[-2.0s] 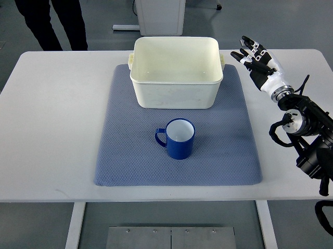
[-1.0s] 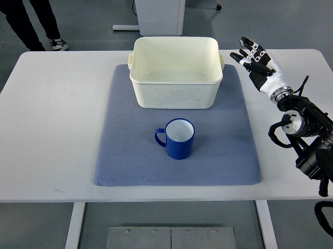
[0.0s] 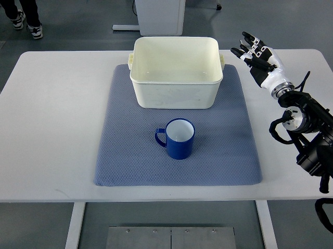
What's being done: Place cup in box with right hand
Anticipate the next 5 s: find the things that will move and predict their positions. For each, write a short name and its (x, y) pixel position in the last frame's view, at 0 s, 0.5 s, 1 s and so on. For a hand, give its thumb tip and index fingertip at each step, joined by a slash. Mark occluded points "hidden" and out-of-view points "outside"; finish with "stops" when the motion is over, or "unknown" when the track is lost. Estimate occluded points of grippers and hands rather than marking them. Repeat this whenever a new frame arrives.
black and white robot hand: (245, 60)/(232, 50) (245, 48)/(232, 38) (230, 27)/(222, 18) (197, 36)/(195, 24) (175, 72)/(171, 50) (158, 106)/(151, 76) (162, 115)/(156, 85) (169, 125)/(165, 95) (174, 131)/(169, 101) (178, 137)/(173, 108) (175, 143)/(170, 114)

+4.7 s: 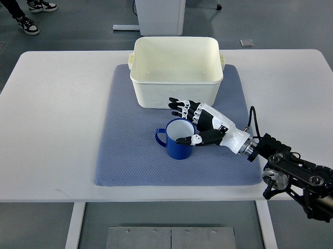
blue cup: (178, 139) (178, 139) (178, 139) (178, 139) (178, 137) (198, 112) (218, 87) (236, 62) (215, 41) (193, 39) (185, 46)
black and white robot hand: (176, 141)/(172, 113) (174, 145)/(169, 114) (171, 149)/(165, 115) (168, 151)/(164, 118) (170, 149)/(166, 119) (188, 124)/(185, 93) (207, 98)/(204, 67) (224, 72)/(222, 41) (202, 49)/(204, 22) (181, 45)/(188, 21) (172, 50)/(180, 27)

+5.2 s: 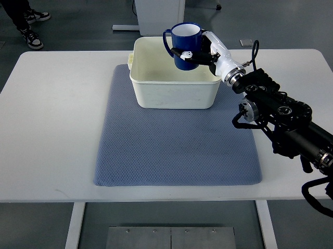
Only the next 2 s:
blue cup: (185, 46) (195, 83) (198, 87) (196, 89) (195, 92)
black and white robot hand: (172, 50)/(180, 28) (171, 60)/(178, 30) (172, 53)/(179, 22) (210, 45)/(221, 19) (248, 36)/(264, 15)

